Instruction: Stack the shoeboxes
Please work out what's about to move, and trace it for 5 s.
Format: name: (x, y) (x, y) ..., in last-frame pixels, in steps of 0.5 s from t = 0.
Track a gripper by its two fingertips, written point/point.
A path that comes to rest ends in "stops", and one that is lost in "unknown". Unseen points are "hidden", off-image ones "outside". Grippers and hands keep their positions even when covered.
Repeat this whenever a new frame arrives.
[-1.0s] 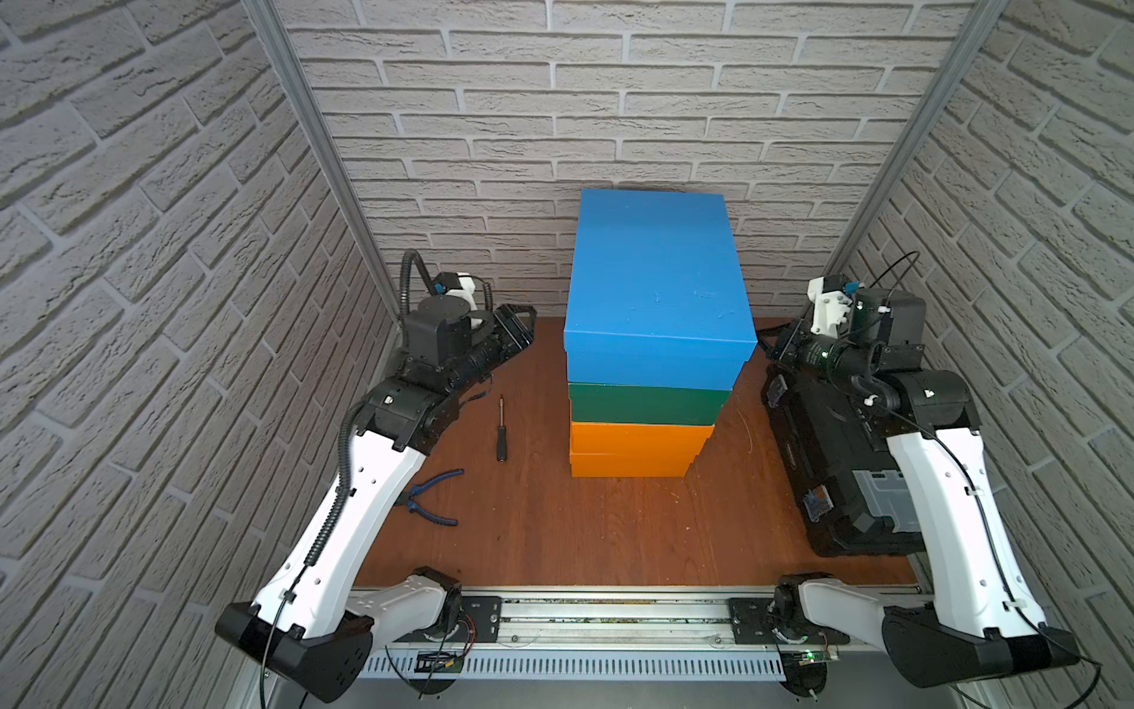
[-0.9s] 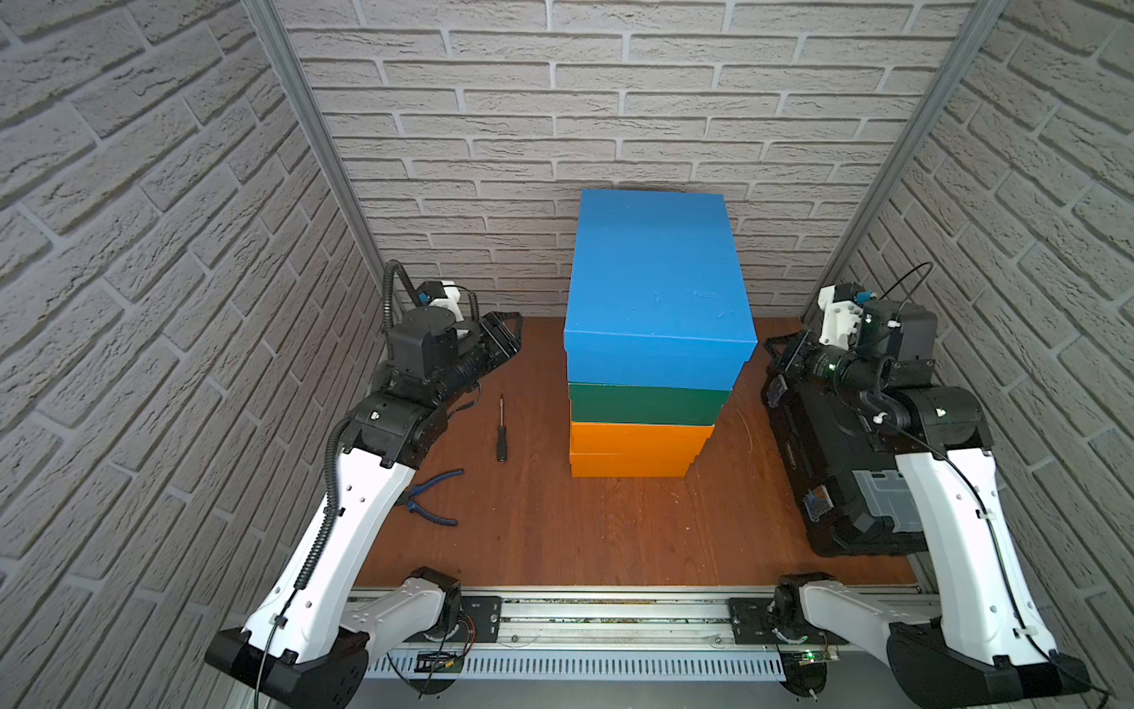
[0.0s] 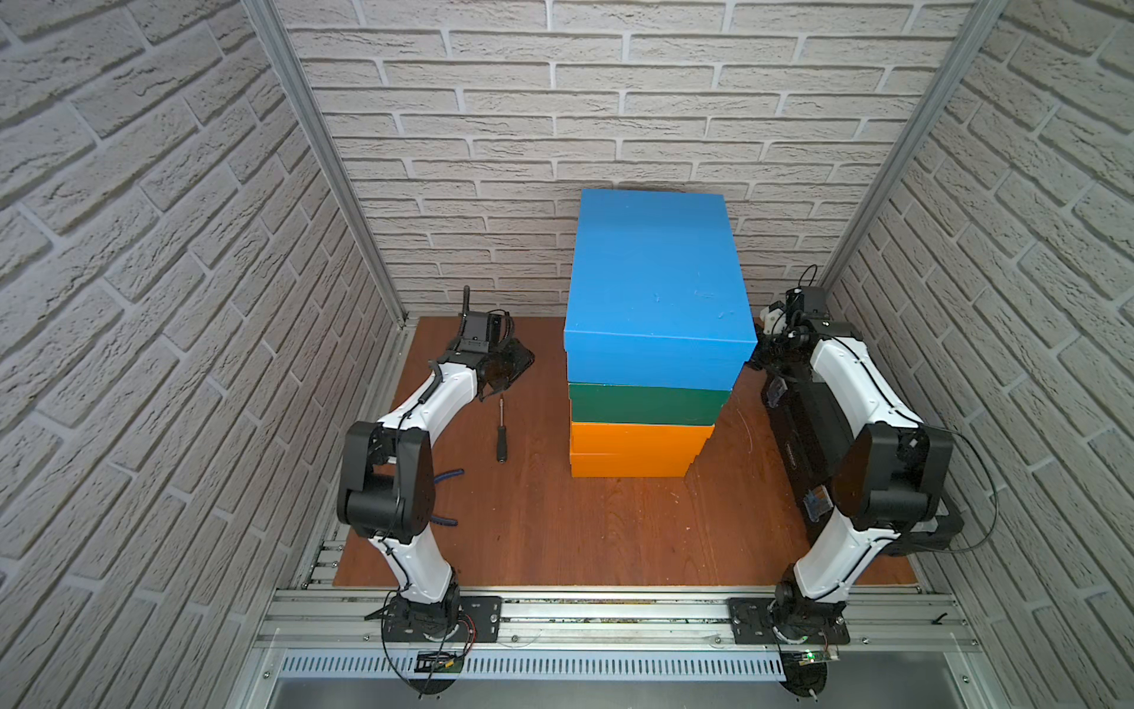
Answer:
robot's left gripper: (518, 370)/(532, 355) (540, 360)/(553, 345) (560, 357)/(573, 343) (562, 357)/(575, 343) (560, 358)/(573, 344) (532, 363)/(547, 348) (541, 398)/(558, 385) (553, 415)/(570, 403) (538, 410)/(557, 397) (468, 389)/(503, 369) (423, 392)/(468, 367)
robot's right gripper: (731, 355)/(731, 356) (704, 357)/(705, 358) (691, 357)/(692, 357) (687, 348)/(687, 348) (688, 354)/(689, 354) (718, 365)/(719, 366) (720, 418)/(721, 418) (707, 431)/(708, 432) (719, 422)/(720, 422) (757, 405)/(758, 405) (754, 390)/(803, 391)

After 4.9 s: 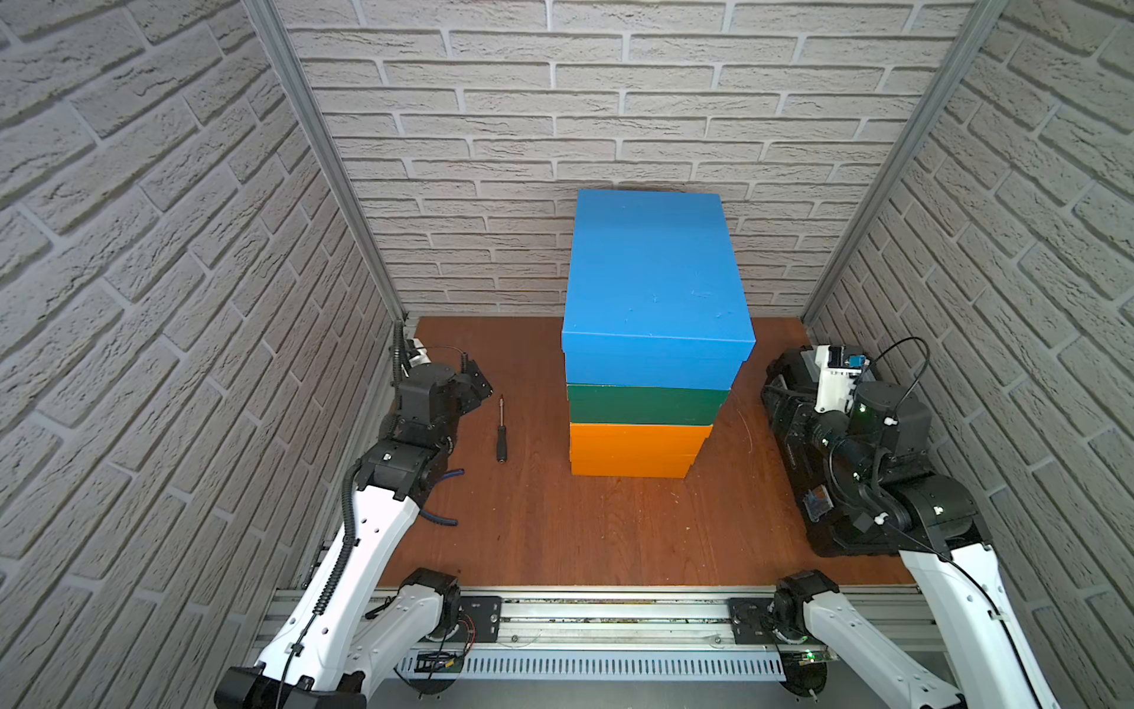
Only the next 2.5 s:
robot's left gripper: (426, 388)/(471, 363) (429, 403)/(477, 391) (439, 405)/(487, 405) (431, 419)/(477, 416) (421, 426)/(464, 419) (425, 414)/(467, 409)
robot's right gripper: (764, 389)/(799, 391) (745, 380)/(797, 376) (725, 377)/(774, 370) (730, 405)/(778, 404) (734, 420)/(779, 425) (721, 411)/(763, 411)

